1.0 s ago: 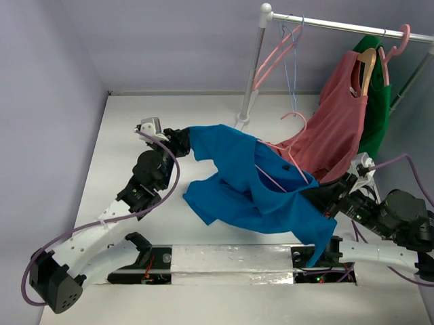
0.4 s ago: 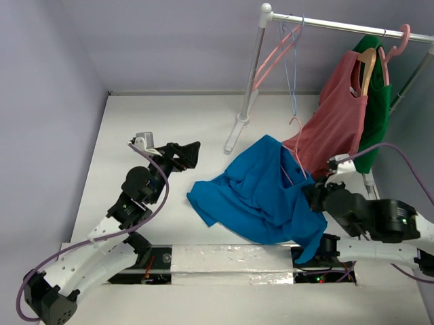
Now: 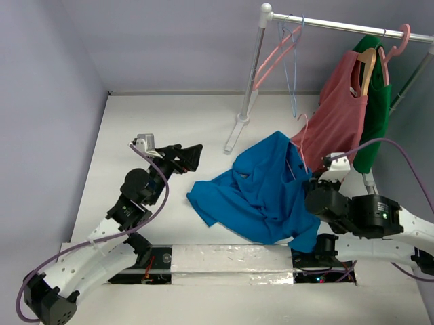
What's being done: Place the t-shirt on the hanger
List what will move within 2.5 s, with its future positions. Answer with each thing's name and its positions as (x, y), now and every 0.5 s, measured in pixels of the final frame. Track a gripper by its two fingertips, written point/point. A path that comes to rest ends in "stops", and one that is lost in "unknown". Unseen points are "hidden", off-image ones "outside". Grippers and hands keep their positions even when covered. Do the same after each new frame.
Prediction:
blue t-shirt: (261, 195) (260, 185) (288, 140) (297, 122) stops
thin pink wire hanger: (297, 162) (301, 145) (335, 92) (344, 65) (341, 66) (334, 72)
robot's left gripper: (180, 144)/(201, 144) (179, 146)/(200, 147) (182, 149)/(202, 152) stops
robot's right gripper: (304, 181)/(304, 181) (306, 161)/(306, 161) (332, 115)/(333, 115) (343, 86)/(343, 87) (337, 89)/(337, 89) (330, 93)/(357, 102)

